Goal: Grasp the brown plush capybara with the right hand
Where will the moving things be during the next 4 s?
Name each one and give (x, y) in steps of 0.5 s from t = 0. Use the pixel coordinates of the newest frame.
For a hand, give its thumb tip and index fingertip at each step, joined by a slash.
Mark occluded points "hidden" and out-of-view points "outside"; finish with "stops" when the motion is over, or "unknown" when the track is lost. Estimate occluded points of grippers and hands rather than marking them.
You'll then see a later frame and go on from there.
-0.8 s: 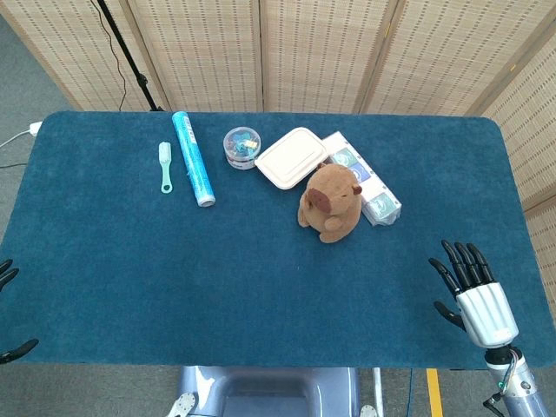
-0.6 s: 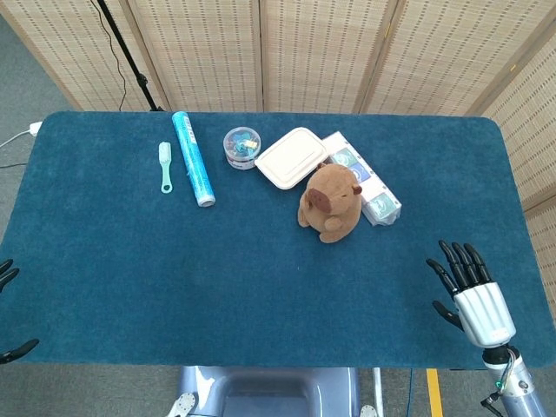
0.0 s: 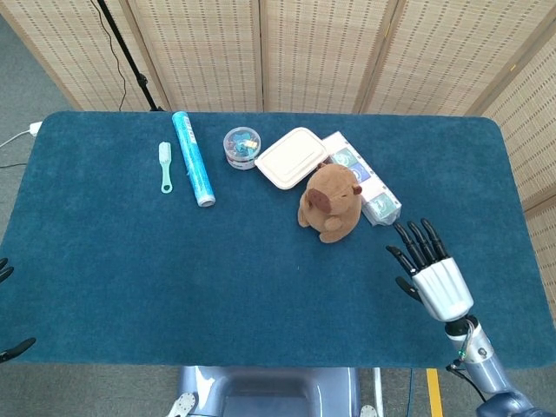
left robot hand: (35, 339)/(13, 268) (34, 337)/(11, 266) (32, 336)/(9, 264) (29, 334)/(6, 263) stops
right robot hand: (397, 278)/(387, 247) (369, 260)/(356, 234) (348, 247)/(333, 224) (339, 242)/(323, 222) (333, 239)/(318, 220) stops

